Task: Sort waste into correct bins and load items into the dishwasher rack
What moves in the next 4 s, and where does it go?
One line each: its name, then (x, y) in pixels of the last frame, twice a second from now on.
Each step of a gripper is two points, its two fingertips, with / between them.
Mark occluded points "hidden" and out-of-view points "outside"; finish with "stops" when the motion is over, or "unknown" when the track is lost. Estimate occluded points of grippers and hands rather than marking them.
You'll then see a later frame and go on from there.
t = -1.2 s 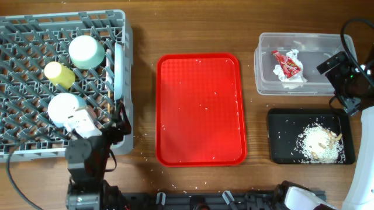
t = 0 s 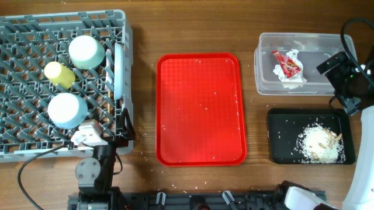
robot's right gripper: (324, 66)/(343, 95) (287, 91)/(313, 101) (269, 106)/(299, 105) (266, 108)/(299, 105) stops

